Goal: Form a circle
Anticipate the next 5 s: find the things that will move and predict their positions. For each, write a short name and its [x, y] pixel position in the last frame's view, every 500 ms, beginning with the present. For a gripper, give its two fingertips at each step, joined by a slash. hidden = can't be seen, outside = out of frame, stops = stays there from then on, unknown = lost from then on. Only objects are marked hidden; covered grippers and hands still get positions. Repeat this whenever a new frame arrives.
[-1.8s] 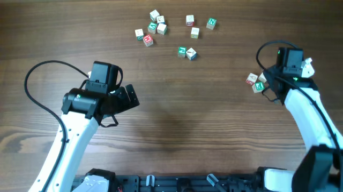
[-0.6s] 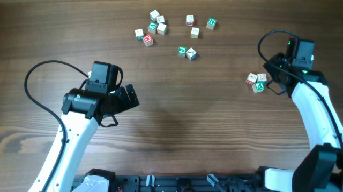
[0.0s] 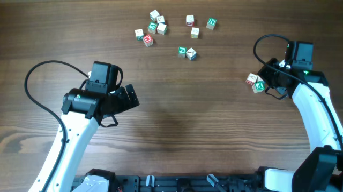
robot's right gripper: [263, 73]/[263, 73] [258, 66]/[258, 66] [258, 68]/[258, 68] [258, 70]/[258, 70] [258, 72]/[258, 72] [259, 73]/[259, 73] [255, 77]/[256, 77] [257, 79]/[257, 79] [258, 80]/[258, 81] [263, 66]/[263, 66] [282, 85]/[282, 85]

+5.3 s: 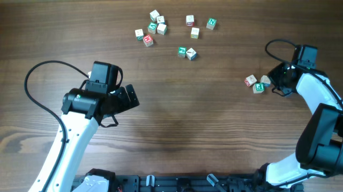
robot's right gripper: [273, 81]/[273, 81] [271, 78]/[271, 78] [274, 79]/[274, 79] [271, 80]/[271, 80] [270, 75]/[270, 75] [270, 76]/[270, 76] [270, 76]/[270, 76] [270, 81]/[271, 82] [265, 83]/[265, 84] [271, 91]/[271, 91] [264, 88]/[264, 88]

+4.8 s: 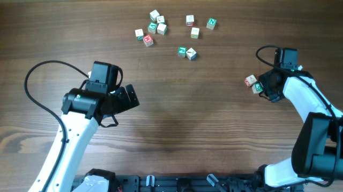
robot's right gripper: [266, 89]/[266, 89] [263, 93]/[263, 93] [247, 79]/[247, 79] [244, 84]/[244, 84] [245, 84]/[246, 84] [251, 81]/[251, 81] [254, 81]/[254, 81] [254, 79]/[254, 79] [254, 81]/[254, 81] [254, 79]/[254, 79] [255, 76]/[255, 77]

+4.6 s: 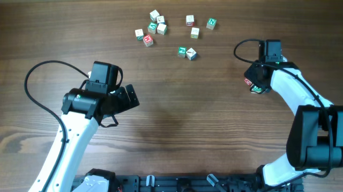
robot's right gripper: [254, 78]/[255, 78] [254, 77]/[254, 77] [248, 82]/[248, 82] [248, 85]/[249, 85] [251, 86]/[251, 86] [246, 84]/[246, 85] [261, 96]/[262, 96] [266, 93]/[266, 93] [264, 92]/[264, 92] stops

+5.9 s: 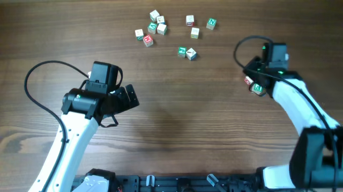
robot's right gripper: [250, 69]/[251, 69] [239, 80]/[239, 80] [244, 82]/[244, 82] [245, 83]/[245, 83] [247, 83]/[247, 83] [250, 83]/[250, 83] [247, 72]/[247, 72] [243, 79]/[244, 80] [244, 76]/[244, 76] [247, 76]/[247, 76] [251, 63]/[251, 63]

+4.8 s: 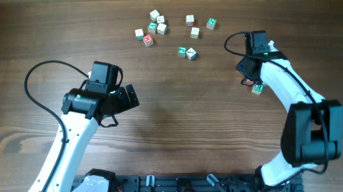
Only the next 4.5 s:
robot's right gripper: [249, 72]/[249, 72] [247, 68]/[247, 68] [246, 73]/[246, 73] [248, 73]/[248, 74] [248, 74]/[248, 74] [248, 73]/[249, 73] [271, 73]/[271, 74] [274, 73]/[274, 73] [272, 76]/[272, 77] [269, 76]/[269, 76]

